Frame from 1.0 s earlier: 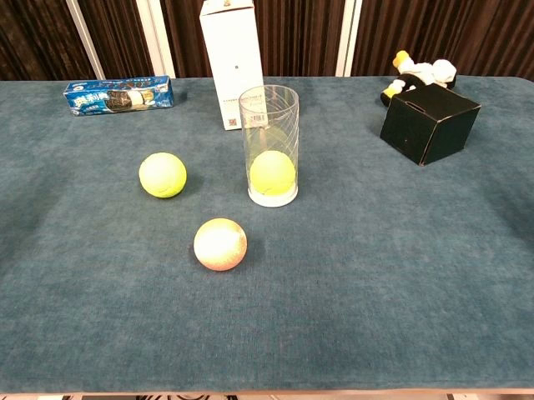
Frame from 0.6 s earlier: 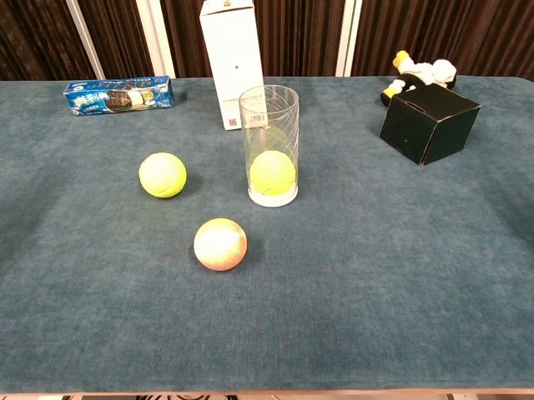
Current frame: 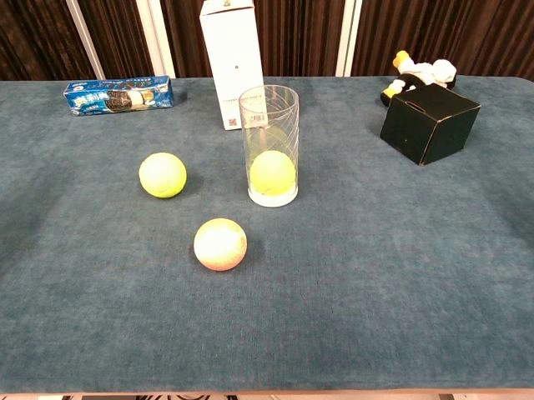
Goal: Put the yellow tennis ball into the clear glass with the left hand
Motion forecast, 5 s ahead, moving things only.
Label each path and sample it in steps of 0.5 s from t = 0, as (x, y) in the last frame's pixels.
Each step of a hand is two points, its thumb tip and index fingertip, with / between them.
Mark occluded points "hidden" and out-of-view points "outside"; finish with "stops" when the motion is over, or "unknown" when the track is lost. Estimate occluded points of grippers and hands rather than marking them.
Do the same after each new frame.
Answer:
yellow tennis ball: (163, 175) (163, 175) (163, 175) (163, 175) (163, 175) (162, 175) (165, 155) (191, 111) (240, 74) (267, 104) (270, 135)
left robot hand: outside outside (98, 181)/(148, 112) (126, 189)/(174, 127) (145, 199)/(188, 149) (153, 201)/(186, 163) (161, 180)/(189, 146) (189, 139)/(217, 99) (239, 106)/(265, 59) (258, 106)/(288, 52) (254, 94)/(288, 32)

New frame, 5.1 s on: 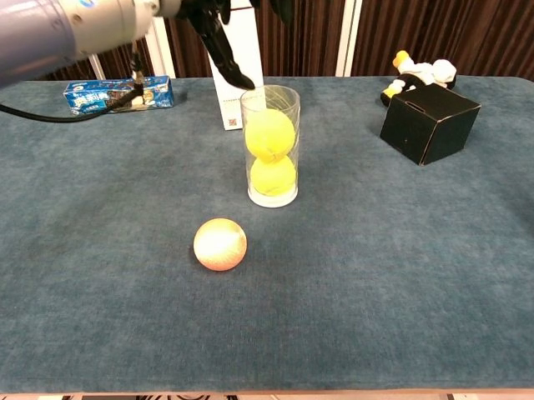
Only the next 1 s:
left robot hand: (253, 87)/(288, 23) (82, 93)/(124, 10) outside

